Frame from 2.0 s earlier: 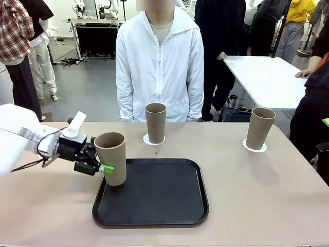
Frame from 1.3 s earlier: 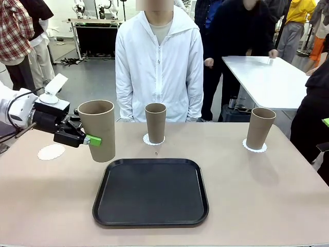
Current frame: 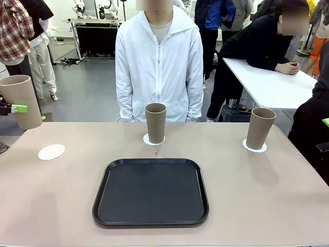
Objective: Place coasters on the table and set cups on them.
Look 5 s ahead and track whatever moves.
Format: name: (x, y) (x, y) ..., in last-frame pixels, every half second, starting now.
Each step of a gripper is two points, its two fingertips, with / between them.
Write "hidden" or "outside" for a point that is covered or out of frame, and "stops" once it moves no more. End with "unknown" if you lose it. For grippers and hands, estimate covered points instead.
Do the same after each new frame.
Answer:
brown cup: (21, 101) (26, 107) (32, 112) (37, 118) (40, 124) (41, 128) (42, 130) (41, 131) (42, 133) stops
robot's left gripper: (28, 109)/(28, 100) (29, 110)/(29, 101) (39, 120)/(39, 111) (44, 125)/(44, 117) (46, 133)/(46, 124) (47, 137)/(48, 128) (47, 138)/(48, 128) (47, 139)/(48, 129) (47, 140)/(48, 130) (47, 142)/(48, 132) (46, 144)/(47, 132)

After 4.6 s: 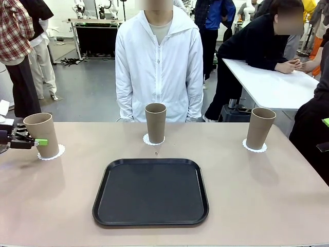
robot's left gripper: (47, 143)/(48, 132) (46, 144)/(47, 132) (41, 150)/(43, 137) (30, 148)/(32, 134) (0, 128)/outside outside (7, 105)/outside (12, 123)/(1, 107) (7, 130)/outside (7, 129)/outside (7, 131)/outside

